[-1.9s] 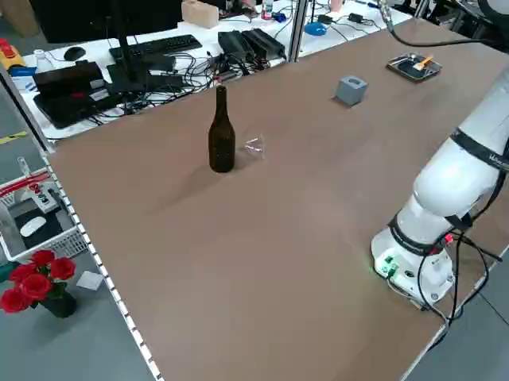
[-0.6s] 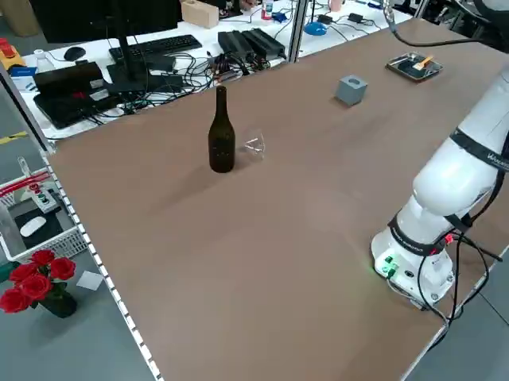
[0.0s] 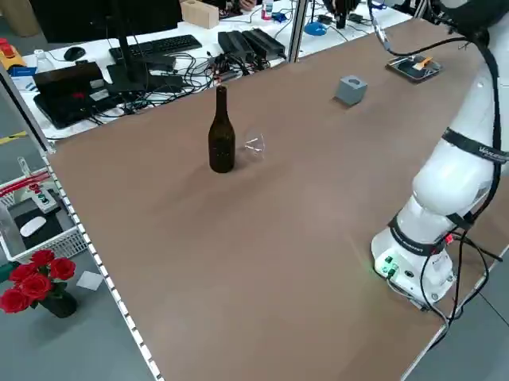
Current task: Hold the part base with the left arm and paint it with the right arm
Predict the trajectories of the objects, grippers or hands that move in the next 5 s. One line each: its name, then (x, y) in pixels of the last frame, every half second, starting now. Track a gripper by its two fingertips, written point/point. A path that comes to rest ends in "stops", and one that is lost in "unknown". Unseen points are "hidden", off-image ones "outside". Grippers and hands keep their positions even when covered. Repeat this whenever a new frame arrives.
left gripper: (339, 28)/(342, 29) (340, 57)/(343, 58) (344, 69)/(347, 70) (348, 76)/(352, 77) (349, 80)/(352, 81) (348, 82)/(351, 83) stops
right gripper: outside outside outside outside outside outside outside (426, 45)/(441, 52) (425, 49)/(438, 56) (423, 55)/(436, 61) (425, 56)/(433, 61)

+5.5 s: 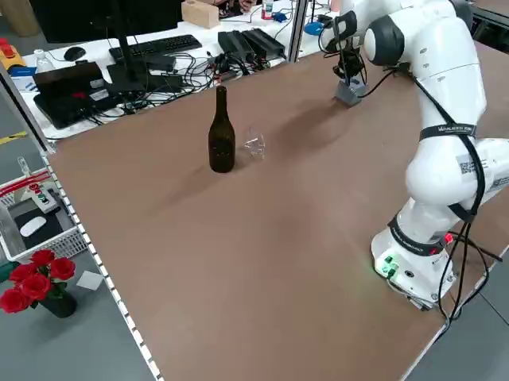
small orange-handled paintbrush: hidden hidden (408, 65) hidden hidden hidden hidden hidden hidden (368, 68) (369, 72)
right gripper: (428, 58)/(431, 60) (419, 59)/(422, 62) (410, 59)/(413, 61) (400, 55)/(403, 57) (390, 51)/(393, 53) (386, 52)/(389, 54) (383, 53)/(386, 55) (381, 55)/(385, 57) (380, 57)/(383, 59) (375, 62)/(378, 64) (374, 67)/(377, 69)

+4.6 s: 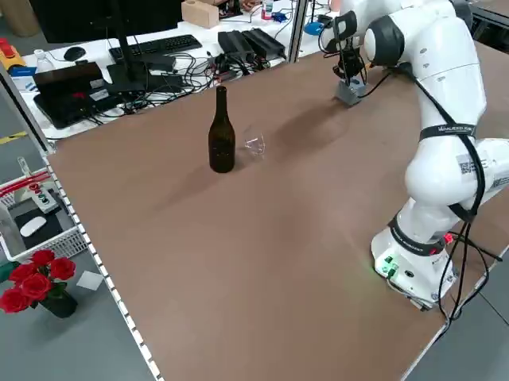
small orange-handled paintbrush: (368, 68) (369, 73) (371, 82) (372, 85) (373, 89) (375, 92) (375, 81) hidden hidden hidden hidden
left gripper: (347, 85)/(350, 86) (347, 85)/(350, 86) (347, 85)/(350, 86) (347, 85)/(350, 86) (347, 85)/(350, 86) (347, 85)/(350, 86) (347, 85)/(350, 86) (347, 85)/(350, 86) (347, 85)/(350, 86) (347, 85)/(350, 86) (336, 66)/(347, 69)
right gripper: (374, 63)/(377, 65) (374, 67)/(377, 70) (375, 76)/(379, 79) (377, 79)/(380, 82) (379, 83)/(382, 85) (380, 86)/(383, 88) (381, 76)/(384, 78) (393, 68)/(396, 71) (407, 61)/(410, 63) (422, 54)/(425, 56) (425, 53)/(428, 56)

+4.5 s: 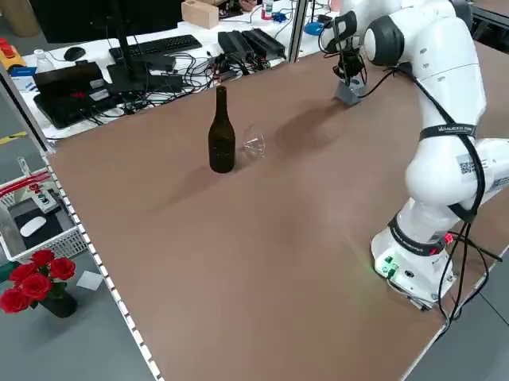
left gripper: (347, 85)/(350, 86) (336, 66)/(347, 69) (325, 46)/(344, 52) (317, 31)/(341, 38) outside outside outside outside outside outside outside
right gripper: (422, 54)/(425, 56) (425, 53)/(428, 56) (428, 53)/(432, 55) (431, 53)/(434, 55) (430, 53)/(434, 56) (430, 54)/(434, 56) (433, 49)/(437, 51) (437, 43)/(441, 45) outside outside outside

